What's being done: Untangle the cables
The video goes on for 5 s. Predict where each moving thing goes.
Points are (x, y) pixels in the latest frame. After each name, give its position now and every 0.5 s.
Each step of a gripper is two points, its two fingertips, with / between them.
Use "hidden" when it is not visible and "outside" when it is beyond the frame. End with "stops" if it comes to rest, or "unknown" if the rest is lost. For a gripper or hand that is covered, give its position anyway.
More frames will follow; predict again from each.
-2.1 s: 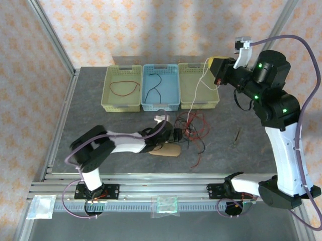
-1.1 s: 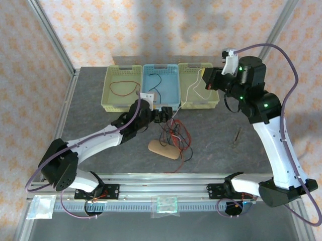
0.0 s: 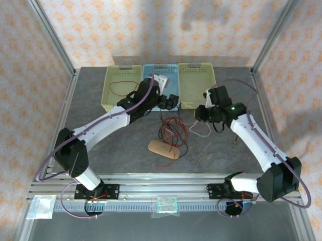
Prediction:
white cable: (192, 130) (192, 137) stops
black cable: (171, 121) (172, 122) (172, 123) (172, 123) (177, 110) (181, 97) (179, 89) (169, 89) (160, 89) stops
robot's left gripper: (159, 90)/(175, 97) (159, 95)/(176, 100) (160, 97)/(176, 102) (161, 98)/(177, 103) (160, 99)/(176, 105) (157, 99)/(172, 108) (122, 95)/(137, 91) (123, 107)/(137, 100) (120, 111)/(133, 103) (134, 114)/(149, 110) (149, 124)/(162, 123)
robot's right gripper: (197, 114)/(200, 115) (187, 116)/(197, 114) (178, 118)/(185, 115) (177, 114)/(179, 113) (183, 105)/(183, 105) (190, 97)/(190, 97) (187, 79)/(187, 79) (165, 75)/(165, 75) (161, 83)/(165, 84) (167, 86)/(175, 87) (182, 114)/(190, 115)

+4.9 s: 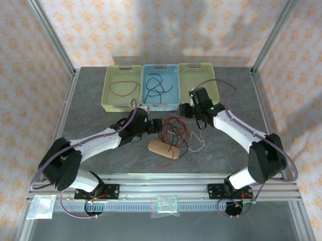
black cable: (173, 137) (173, 137) (173, 137) (173, 137) (173, 137) (173, 137) (173, 134) (174, 130) (178, 116) (183, 99) (188, 82)
robot's left gripper: (147, 124)/(160, 123) (154, 125)/(164, 122) (149, 126)/(158, 121) (148, 126)/(157, 121) (149, 126)/(157, 121) (149, 127)/(158, 122) (155, 119)/(164, 114) (165, 123)/(175, 118) (165, 126)/(176, 121) (166, 125)/(176, 120) (161, 118)/(173, 113)
robot's right gripper: (181, 110)/(189, 111) (174, 117)/(180, 120) (168, 114)/(174, 117) (166, 113)/(173, 117) (168, 116)/(174, 119) (170, 117)/(170, 117) (172, 109)/(172, 109) (176, 100)/(176, 100) (181, 73)/(181, 73) (196, 48)/(196, 48) (196, 47)/(196, 47)

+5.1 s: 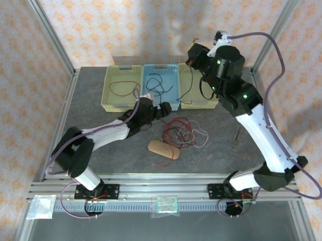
black cable: (189, 79) (170, 70) (160, 80) (161, 86) (162, 90) stops
robot's left gripper: (157, 112)/(169, 107) (130, 108)/(144, 102) (127, 102)/(140, 97) (124, 98)/(138, 93) (126, 101)/(142, 97) (153, 109)/(168, 109) (181, 125)/(196, 129) (189, 132)/(203, 138) (189, 132)/(202, 139) (188, 132)/(202, 139) (185, 132)/(200, 137)
robot's right gripper: (193, 46)/(193, 46) (170, 42)/(170, 42) (157, 53)/(157, 53) (158, 77)/(158, 77) (156, 73)/(163, 75) (177, 80)/(184, 82) (205, 116)/(211, 120) (207, 128)/(214, 135) (204, 130)/(212, 137) (201, 133)/(208, 137) (204, 131)/(204, 131)

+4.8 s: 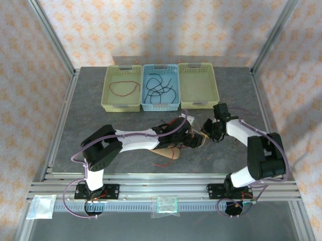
white cable: (194, 135) (196, 130) (202, 114) (207, 99) (215, 87) (235, 77) (223, 80) (211, 80) (204, 79) (199, 80) (197, 86)
robot's left gripper: (186, 133)/(200, 138) (179, 131)/(194, 134) (177, 129)/(192, 130) (176, 131)/(190, 132) (176, 131)/(191, 132) (176, 131)/(191, 132) (183, 121)/(198, 122) (171, 107)/(186, 107) (156, 110)/(171, 108) (154, 114)/(169, 112) (152, 121)/(167, 119)
robot's right gripper: (203, 132)/(204, 133) (208, 125)/(208, 125) (216, 101)/(216, 101) (223, 83)/(223, 83) (238, 67)/(238, 67) (253, 59)/(253, 59) (242, 68)/(242, 68) (230, 66)/(230, 66) (214, 63)/(214, 63) (206, 72)/(206, 72) (199, 79)/(208, 83)

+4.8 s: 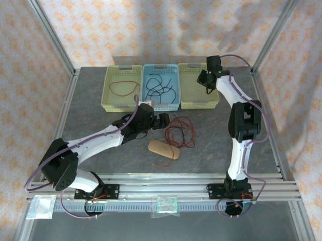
red cable: (171, 140) (171, 140) (171, 140) (171, 140) (171, 140) (171, 139) (167, 118) (165, 101) (147, 85) (131, 77) (128, 80)
robot's left gripper: (152, 120)/(167, 118) (154, 125)/(167, 123) (159, 128)/(166, 127) (160, 130)/(164, 130) (160, 131)/(164, 131) (162, 130)/(162, 130) (160, 106)/(160, 106) (159, 91)/(159, 91) (142, 75)/(142, 75) (119, 66)/(119, 66) (117, 63)/(117, 63)
robot's right gripper: (201, 80)/(205, 82) (201, 77)/(210, 81) (207, 97)/(215, 100) (210, 98)/(217, 101) (210, 98)/(217, 101) (210, 99)/(218, 103) (210, 94)/(221, 100) (197, 94)/(212, 93) (183, 97)/(195, 88) (164, 109)/(177, 99) (168, 105)/(183, 98)

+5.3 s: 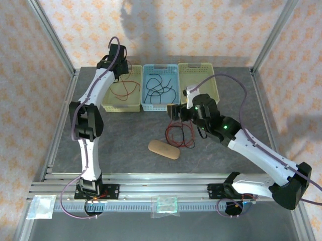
black cable: (179, 135) (179, 135) (179, 135) (179, 135) (179, 135) (179, 135) (179, 135) (179, 135) (180, 131) (182, 119) (184, 107)
red cable: (125, 81) (124, 87) (123, 88) stops
robot's left gripper: (118, 68)/(118, 68) (116, 80)/(116, 80) (112, 76)/(125, 74) (127, 81)/(143, 81) (143, 105)/(159, 105) (154, 119)/(169, 118) (154, 130)/(168, 127) (156, 130)/(170, 127) (161, 126)/(173, 123) (165, 128)/(177, 125) (165, 128)/(177, 126)
robot's right gripper: (170, 105)/(186, 100) (174, 107)/(193, 106) (178, 110)/(197, 110) (181, 115)/(199, 119) (189, 125)/(202, 127) (186, 123)/(194, 124) (178, 123)/(184, 123) (181, 124)/(182, 124) (182, 114)/(182, 114) (183, 102)/(183, 102) (185, 85)/(185, 85)

